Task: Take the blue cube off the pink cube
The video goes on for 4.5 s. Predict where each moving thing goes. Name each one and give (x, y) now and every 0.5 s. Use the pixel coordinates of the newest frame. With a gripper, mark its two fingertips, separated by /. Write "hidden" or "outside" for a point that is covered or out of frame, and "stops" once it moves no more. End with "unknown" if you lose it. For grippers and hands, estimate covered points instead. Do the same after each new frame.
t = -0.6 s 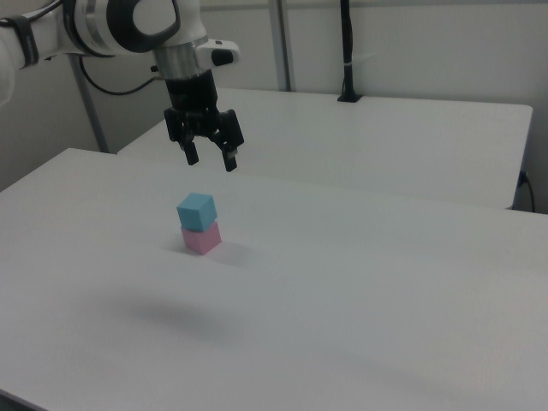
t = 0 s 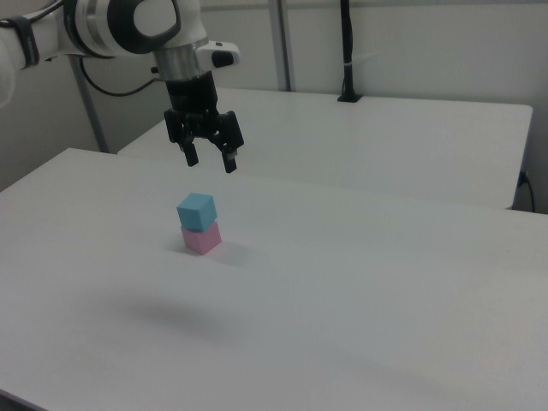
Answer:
blue cube: (197, 212) (197, 212) (197, 212) (197, 212) (222, 218) (246, 223) (271, 229) (281, 241) (292, 253) (294, 255)
gripper: (232, 171)/(197, 165) (229, 172)/(195, 165) (208, 179)/(178, 171) (201, 205)/(174, 198) (209, 214)/(182, 209) (225, 210)/(206, 207) (282, 233)/(261, 230) (306, 250)/(283, 247) (311, 218)/(276, 214) (268, 179)/(230, 174)

